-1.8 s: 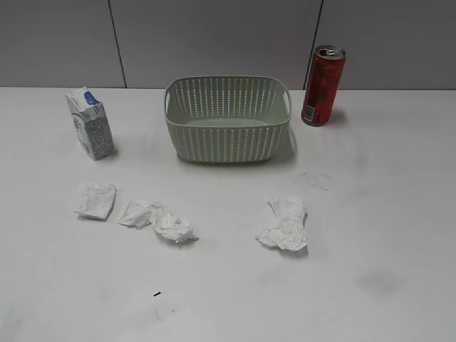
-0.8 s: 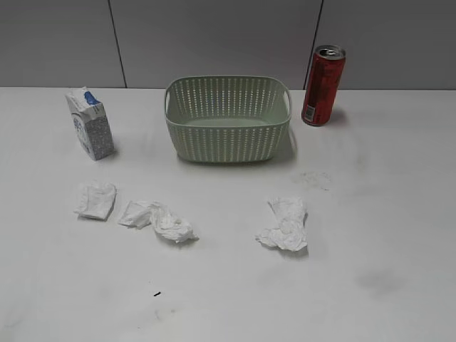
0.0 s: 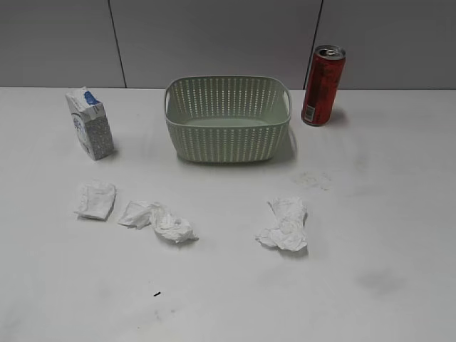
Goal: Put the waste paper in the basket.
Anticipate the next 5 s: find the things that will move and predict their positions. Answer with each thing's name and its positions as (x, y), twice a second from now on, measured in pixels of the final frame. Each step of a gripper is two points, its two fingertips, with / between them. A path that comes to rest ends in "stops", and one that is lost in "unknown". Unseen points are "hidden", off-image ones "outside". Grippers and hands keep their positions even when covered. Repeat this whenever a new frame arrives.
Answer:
small folded white tissue: (96, 201) (96, 201) (96, 201) (96, 201) (96, 201) (96, 201) (94, 201) (102, 154) (160, 68) (203, 84) hidden
robot's left gripper: outside outside outside outside/(34, 177) (80, 170)/(109, 188) (89, 182)/(115, 201) (94, 193)/(112, 207) (103, 178)/(103, 178) (178, 45)/(178, 45) (216, 74)/(220, 75) (200, 95)/(231, 109)

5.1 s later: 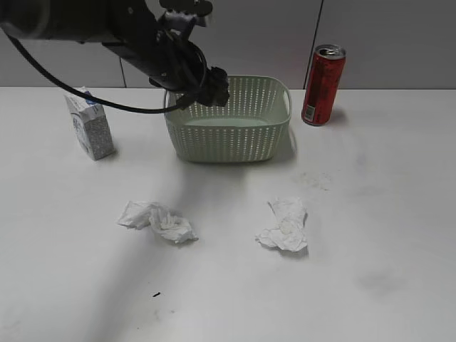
crumpled white tissue: (285, 225) (285, 225) (285, 225) (285, 225) (285, 225) (285, 225) (285, 225) (284, 229) (275, 237) (254, 177) (232, 118)
robot's left gripper: (198, 91)/(228, 105) (102, 63)/(137, 70) (11, 130)/(45, 141) outside outside stops
robot's right gripper: outside outside outside outside (439, 155)/outside (337, 165)/(363, 140) (288, 232)/(296, 197) (284, 250)/(291, 216) (280, 245)/(281, 241) (228, 68)/(231, 65) (220, 42)/(223, 40)

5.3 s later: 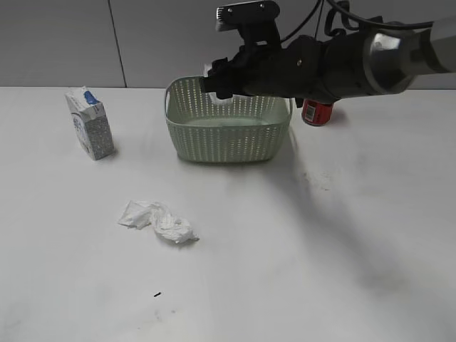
twisted white tissue: (158, 222) (158, 222) (158, 222) (158, 222) (158, 222) (158, 222) (158, 222) (159, 223) (162, 226) (177, 170) (224, 53)
crumpled white tissue: (220, 85) (239, 122) stops
robot's left gripper: outside outside outside outside outside/(24, 138) (111, 165)/(138, 182) (129, 196)/(154, 215) (146, 203)/(172, 226) (156, 217)/(174, 234) (173, 177)/(174, 178) (230, 22)/(231, 23)
robot's right gripper: (210, 79)/(236, 73) (197, 83)/(233, 76) (298, 135)/(322, 110) (409, 108)/(451, 104) outside outside outside stops

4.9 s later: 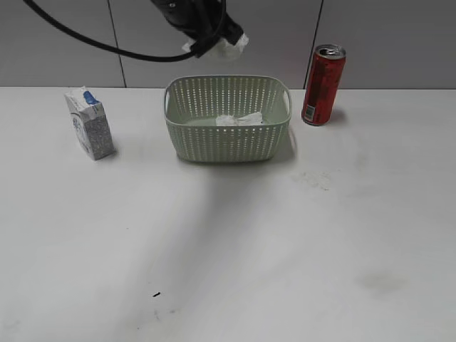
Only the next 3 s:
twisted white tissue: (218, 46) (241, 77) (246, 91) (250, 104) (255, 118) stops
robot's left gripper: (217, 39)/(219, 40) (231, 67)/(247, 79) (200, 77)/(230, 101) (90, 40)/(130, 55) outside/(21, 53) outside outside

